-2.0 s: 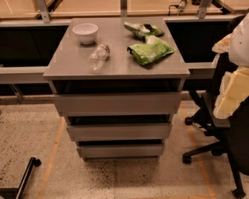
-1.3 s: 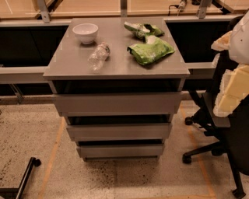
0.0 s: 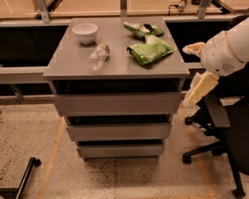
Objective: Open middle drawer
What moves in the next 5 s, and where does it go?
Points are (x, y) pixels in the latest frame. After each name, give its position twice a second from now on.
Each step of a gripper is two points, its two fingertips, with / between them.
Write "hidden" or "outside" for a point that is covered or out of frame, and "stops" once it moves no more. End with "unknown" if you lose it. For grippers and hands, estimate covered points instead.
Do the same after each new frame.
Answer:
white robot gripper with yellow fingers: (183, 49)/(185, 105) (185, 66)/(187, 120) (186, 82)/(188, 134) (185, 98)/(186, 147) (183, 105)/(180, 151) (177, 110)/(172, 152) (165, 118)/(158, 153) (164, 119)/(157, 153) (160, 119)/(153, 151) (156, 119)/(148, 149) (153, 119)/(144, 147)

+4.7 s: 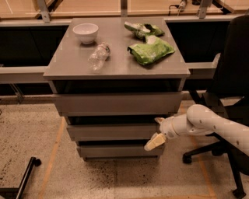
gray drawer: (119, 128) (119, 128) (119, 128) (119, 128) (119, 129) (119, 133) (119, 133) (119, 133) (119, 134) (119, 135) (119, 136)
white robot gripper with yellow fingers: (155, 119)/(146, 149) (153, 119)/(143, 146) (150, 118)/(141, 143) (149, 119)/(140, 140) (146, 120)/(139, 136) (141, 128)/(140, 134) (140, 129)/(139, 134) (141, 127)/(139, 135) (144, 127)/(139, 141) (148, 127)/(140, 148) (149, 129)/(140, 151)

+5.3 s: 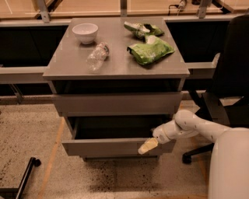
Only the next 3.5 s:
gray drawer: (119, 137) (119, 144) (119, 146) (119, 147) (119, 149) (119, 151) (119, 154) (119, 156)
white robot gripper with yellow fingers: (150, 130)/(140, 152) (149, 144)/(142, 158) (149, 148)/(142, 161) (150, 149)/(142, 165) (153, 151)/(143, 171) (156, 155)/(144, 177) (158, 160)/(147, 181) (154, 161)/(147, 180)

